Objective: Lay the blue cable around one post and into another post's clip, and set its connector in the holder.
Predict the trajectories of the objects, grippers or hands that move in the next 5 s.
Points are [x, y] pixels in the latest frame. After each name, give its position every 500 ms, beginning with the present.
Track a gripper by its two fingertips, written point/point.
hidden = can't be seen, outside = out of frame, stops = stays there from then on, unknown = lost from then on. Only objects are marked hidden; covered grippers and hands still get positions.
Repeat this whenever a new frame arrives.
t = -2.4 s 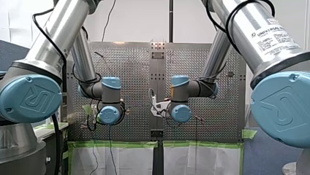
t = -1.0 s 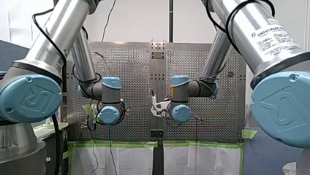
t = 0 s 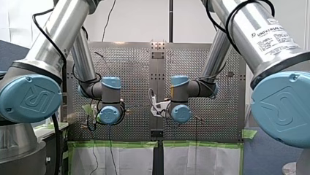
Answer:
blue cable with connector: [110, 131] [105, 140] [106, 135] [108, 130] [112, 124] [110, 117] [107, 110] [104, 102] [103, 98] [103, 95] [100, 94]
left gripper: [126, 110]/[126, 112] [123, 121]/[123, 123] [123, 113]/[123, 115] [123, 104]/[123, 106] [124, 93]/[124, 95] [120, 80]/[120, 82] [114, 69]/[114, 71] [111, 57]/[111, 59] [110, 48]/[110, 50] [109, 42]/[109, 44] [105, 40]/[105, 42]
right gripper: [174, 108]/[174, 110] [178, 122]/[178, 124] [175, 110]/[175, 112] [173, 99]/[173, 101] [169, 85]/[169, 87] [165, 71]/[165, 73] [160, 65]/[160, 67] [153, 61]/[153, 63] [150, 56]/[150, 58] [148, 52]/[148, 54] [145, 51]/[145, 53]

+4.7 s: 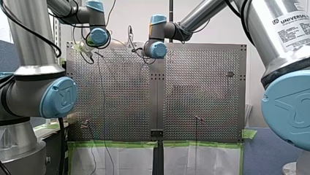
blue cable with connector: [103, 94] [98, 93] [93, 92] [86, 92] [82, 93] [83, 93] [87, 91] [93, 88] [98, 84] [107, 82] [111, 85]
left gripper: [109, 40]/[109, 42] [103, 41]/[103, 43] [97, 41]/[97, 43] [92, 44]/[92, 46] [90, 49]/[90, 51] [91, 55]/[91, 57] [92, 61]/[92, 63] stops
right gripper: [147, 51]/[147, 53] [144, 50]/[144, 52] [140, 48]/[140, 50] [139, 45]/[139, 47] [140, 45]/[140, 47] [145, 52]/[145, 54] [152, 62]/[152, 64] [165, 73]/[165, 75] [178, 83]/[178, 85] [194, 93]/[194, 95] [205, 109]/[205, 111]

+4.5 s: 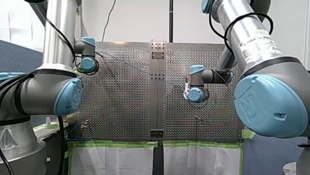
blue cable with connector: [107, 82] [111, 85] [115, 88] [119, 91] [121, 95] stops
right gripper: [194, 93]/[194, 95] [205, 109]/[205, 111] [216, 125]/[216, 127] [225, 140]/[225, 142] [225, 149]/[225, 151] [225, 144]/[225, 146] [225, 133]/[225, 135] [225, 123]/[225, 125] [224, 121]/[224, 123] [223, 118]/[223, 120] [223, 118]/[223, 120]

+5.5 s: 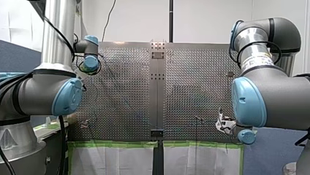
left gripper: [97, 59]/[94, 65] [97, 55]/[92, 59] [96, 50]/[90, 53] [95, 45]/[89, 47] [94, 41]/[88, 42] [93, 45]/[89, 45] [91, 47]/[89, 48] [90, 48]/[88, 48] [90, 48]/[88, 48] [90, 48]/[88, 48] [93, 50]/[91, 50]

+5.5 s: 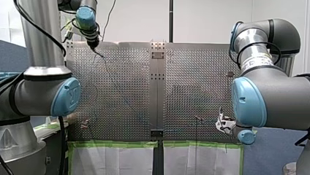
left gripper: [95, 51]/[93, 52] [110, 67]/[108, 68] [118, 85]/[116, 86] [130, 95]/[128, 96] [149, 100]/[147, 101] [167, 102]/[166, 104] [176, 105]/[177, 110] [185, 108]/[187, 116] [192, 111]/[195, 121] [191, 117]/[193, 127] [190, 123]/[191, 132]

